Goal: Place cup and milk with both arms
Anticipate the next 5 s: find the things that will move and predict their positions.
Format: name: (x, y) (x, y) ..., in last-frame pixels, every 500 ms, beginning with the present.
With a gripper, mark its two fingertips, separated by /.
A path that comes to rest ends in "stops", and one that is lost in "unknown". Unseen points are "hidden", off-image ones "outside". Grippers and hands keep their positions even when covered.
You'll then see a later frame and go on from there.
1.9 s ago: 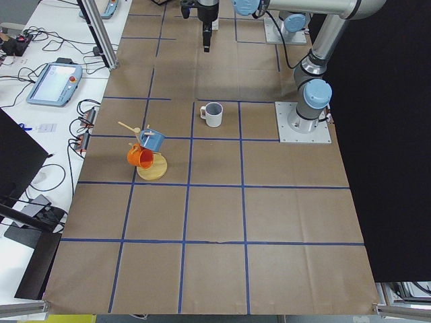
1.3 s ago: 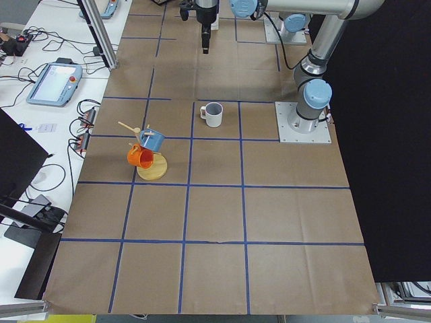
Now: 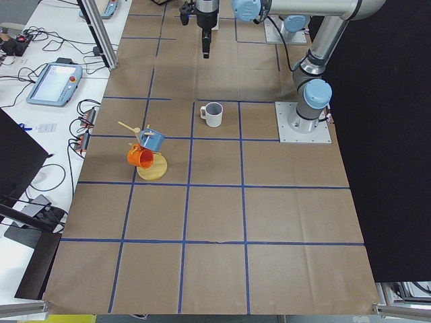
white mug: (213, 114) (213, 114) (213, 114) (213, 114) (213, 114) (213, 114) (210, 112) (208, 110) (203, 104) (190, 87) (182, 76)
robot's left gripper: (206, 57)/(207, 43) (207, 86)/(206, 71) (208, 103)/(209, 88) (206, 114)/(208, 99) (209, 122)/(209, 107) (211, 125)/(212, 111) (216, 122)/(216, 116) (215, 117)/(215, 116) (206, 109)/(206, 108) (195, 91)/(195, 90) (179, 74)/(179, 74)

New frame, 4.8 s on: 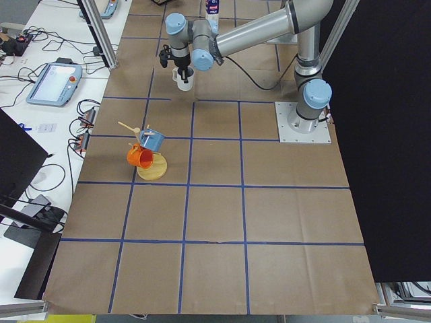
white mug: (184, 79) (181, 73) (177, 67) stops
robot's left gripper: (186, 82)/(186, 81) (176, 69)/(175, 69) (179, 68)/(179, 67) (177, 67)/(177, 66) (177, 68)/(177, 67) (177, 68)/(177, 66) (176, 67)/(176, 56) (182, 53)/(182, 42) (206, 43)/(206, 30) (218, 47)/(218, 34) (220, 47)/(220, 34)

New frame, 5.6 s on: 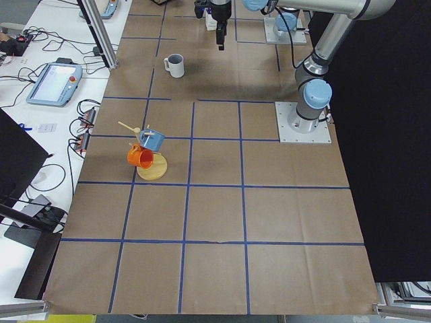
blue and white milk carton: (212, 14) (212, 14) (212, 14) (211, 13) (209, 13) (207, 11) (200, 9) (186, 18) (173, 26) (173, 35) (174, 42)
robot's right gripper: outside (213, 2)/outside (210, 3)/outside (210, 3)/outside (209, 3)/outside outside outside outside (168, 15)/(169, 10) (167, 31)/(168, 26) (170, 38)/(171, 33)

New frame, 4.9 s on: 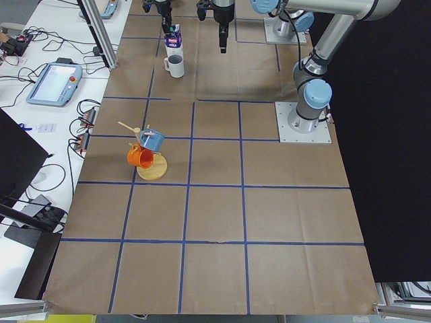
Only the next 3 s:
robot's right gripper: (170, 37)/(171, 32) (170, 38)/(171, 32) (168, 32)/(170, 22) (173, 4)/outside outside outside outside

